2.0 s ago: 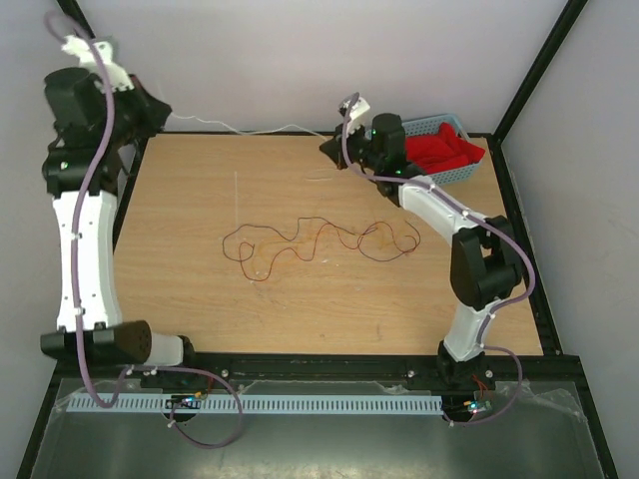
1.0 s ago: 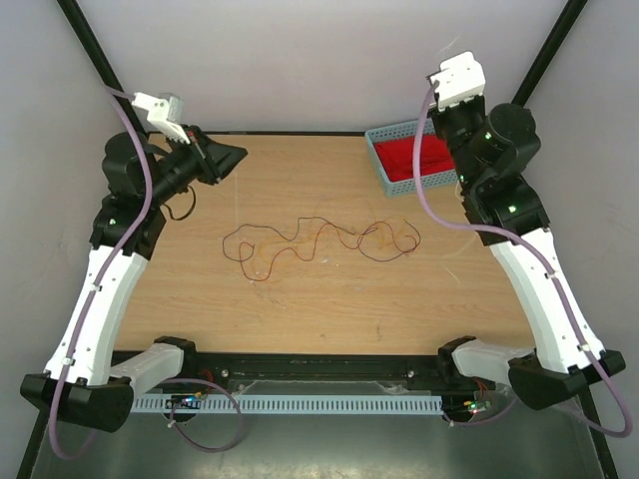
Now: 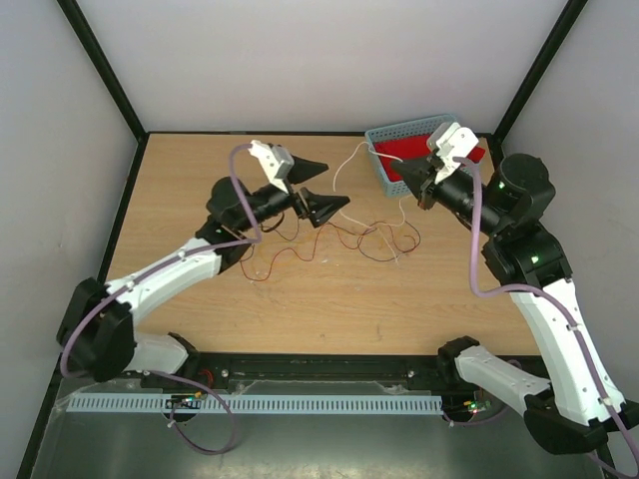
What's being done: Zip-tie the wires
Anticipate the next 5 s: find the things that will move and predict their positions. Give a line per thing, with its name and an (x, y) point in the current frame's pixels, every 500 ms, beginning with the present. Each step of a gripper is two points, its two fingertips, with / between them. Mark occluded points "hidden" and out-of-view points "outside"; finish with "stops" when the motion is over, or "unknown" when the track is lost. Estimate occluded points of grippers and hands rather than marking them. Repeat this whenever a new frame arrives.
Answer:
white wire: (369, 192) (375, 197) (372, 204) (343, 198) (314, 216) (310, 232) (315, 246) (320, 258) stops
robot's left gripper: (329, 166)/(348, 197) (354, 178)/(357, 183) (348, 207)/(348, 207) (297, 201)/(297, 201) (247, 220)/(248, 220) (242, 240)/(243, 240) (246, 255)/(248, 255) (244, 257)/(247, 257) (232, 259)/(253, 259) (221, 236)/(251, 237) (246, 254)/(273, 260)
robot's right gripper: (391, 161)/(391, 161) (400, 166)/(400, 166) (405, 159)/(405, 159) (390, 169)/(390, 169) (344, 203)/(344, 203) (327, 230)/(327, 230) (321, 242)/(327, 237) (324, 232)/(343, 218) (354, 210)/(379, 200) (355, 211)/(380, 200) (327, 247)/(347, 232)

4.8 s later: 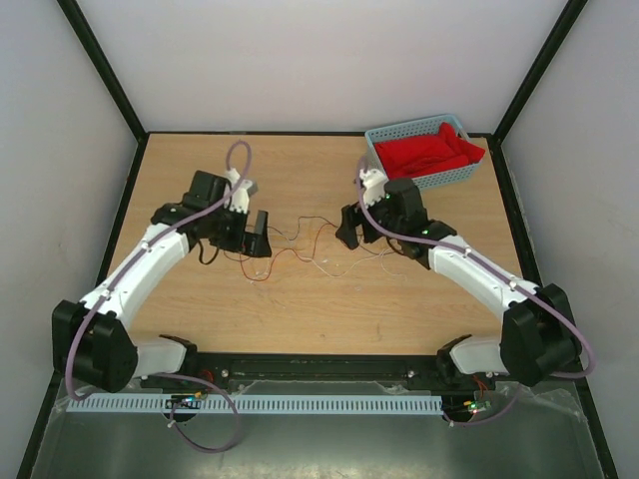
white wire: (321, 261) (321, 261) (321, 260) (318, 243) (318, 227) (317, 230) (315, 236) (315, 239) (316, 249) (318, 255) (318, 255)
robot's left gripper: (241, 245)/(269, 252) (254, 259)/(273, 263) (267, 254)/(267, 254) (246, 252)/(247, 252) (237, 258)/(238, 258) (237, 261)/(238, 261) (237, 267)/(239, 267) (226, 258)/(245, 259) (203, 224)/(233, 221) (212, 184)/(237, 180) (224, 178)/(246, 174)
robot's right gripper: (337, 234)/(359, 220) (319, 262)/(338, 247) (316, 279)/(332, 265) (332, 261)/(332, 261) (374, 202)/(374, 202) (377, 217)/(377, 217) (364, 231)/(376, 224) (361, 222)/(385, 211) (357, 228)/(384, 214) (357, 218)/(386, 205) (356, 219)/(385, 207)

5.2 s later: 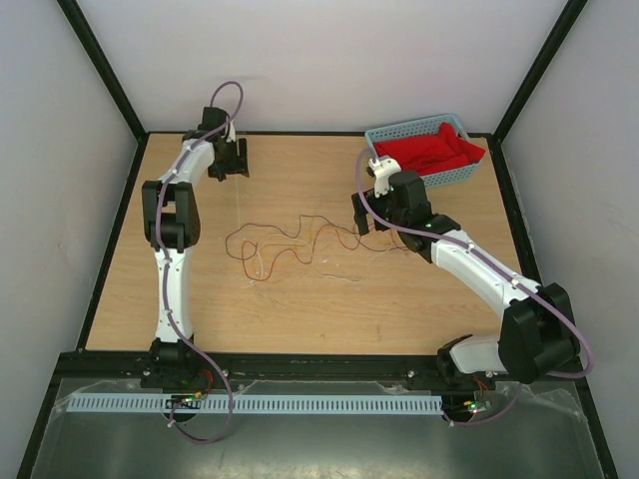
white zip tie: (237, 201) (237, 201) (237, 201) (236, 201) (235, 201) (233, 199) (226, 190) (234, 181) (268, 206) (275, 209) (293, 215)
robot's left gripper: (227, 177)/(248, 175) (226, 176)/(243, 176) (231, 183)/(244, 183) (234, 189)/(243, 188) (238, 190)/(238, 190) (234, 185)/(234, 185) (228, 171)/(229, 171) (240, 158)/(241, 158) (272, 186)/(272, 186) (277, 190)/(277, 190) (263, 194)/(286, 194)
robot's right gripper: (356, 217)/(385, 205) (356, 216)/(385, 204) (356, 217)/(385, 205) (357, 217)/(386, 205) (357, 217)/(386, 205) (356, 217)/(385, 205) (344, 212)/(371, 201) (316, 208)/(339, 197) (276, 205)/(296, 194) (270, 205)/(276, 202) (282, 214)/(282, 214)

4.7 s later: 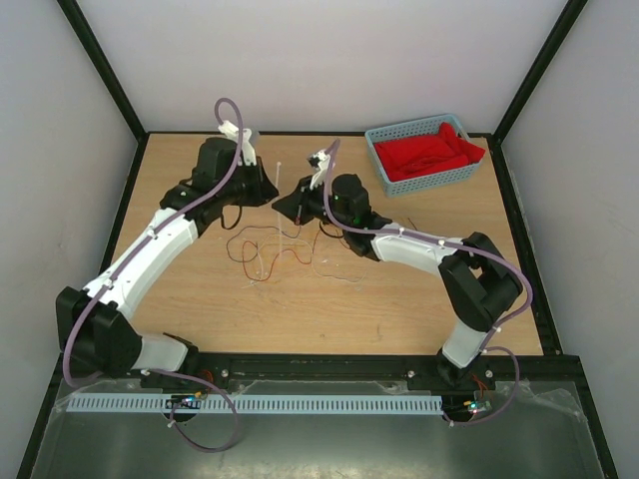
white zip tie: (279, 212) (304, 217) (320, 225) (320, 232) (314, 237) (307, 241) (298, 237) (292, 222) (289, 197) (285, 172) (283, 150)
robot's left gripper: (276, 192)/(277, 192) (253, 190)/(282, 190) (259, 204)/(273, 205) (276, 194)/(277, 204) (301, 199)/(301, 208) (308, 204)/(308, 205) (309, 194)/(308, 194) (305, 214)/(305, 214) (306, 220)/(306, 221) (274, 140)/(274, 140) (284, 114)/(284, 114)
robot's right gripper: (273, 205)/(273, 205) (298, 215)/(298, 215) (315, 221)/(315, 221) (314, 227)/(314, 227) (306, 233)/(306, 233) (297, 241)/(297, 241) (313, 243)/(323, 219) (338, 233)/(359, 206) (340, 235)/(362, 210) (346, 242)/(369, 216) (343, 241)/(367, 214)

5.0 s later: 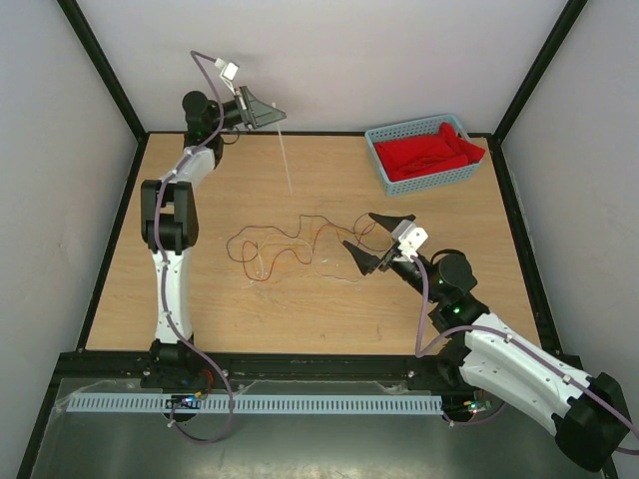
white zip tie: (283, 150) (284, 158) (285, 166) (286, 175) (287, 183) (288, 192) (289, 200) (290, 208) (291, 217) (292, 225) (293, 233)
robot's left gripper: (283, 114)/(283, 114) (287, 139)/(287, 139) (295, 166)/(295, 166) (302, 180)/(302, 180) (299, 199)/(299, 199) (298, 213)/(298, 213) (298, 215)/(298, 215) (298, 215)/(298, 215) (298, 219)/(298, 219) (297, 227)/(297, 227) (296, 224)/(297, 224)
robot's right gripper: (343, 241)/(367, 215) (340, 242)/(363, 215) (340, 242)/(363, 215) (340, 242)/(363, 215) (337, 245)/(359, 218) (327, 260)/(342, 232) (307, 280)/(317, 249) (303, 275)/(313, 246) (297, 262)/(307, 234) (291, 245)/(303, 219) (291, 240)/(305, 214)

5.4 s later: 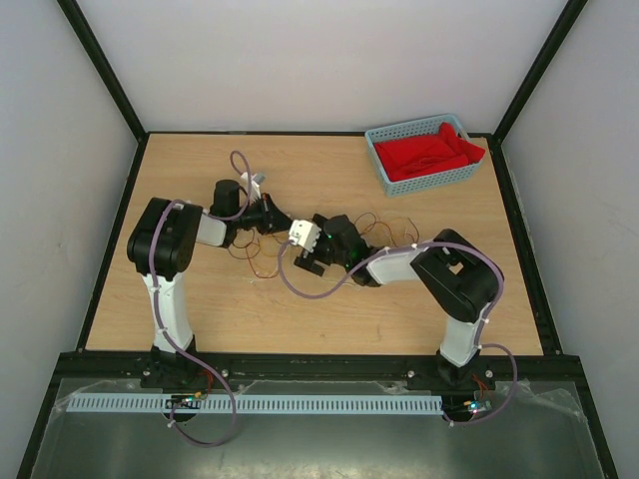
robot's right gripper: (304, 258)/(315, 230) (312, 271)/(319, 242) (304, 267)/(307, 238) (306, 264)/(308, 236) (298, 269)/(298, 241) (291, 259)/(290, 232) (291, 261)/(289, 235) (285, 275)/(284, 249) (284, 281)/(282, 255) (291, 279)/(290, 274) (288, 274)/(288, 274)

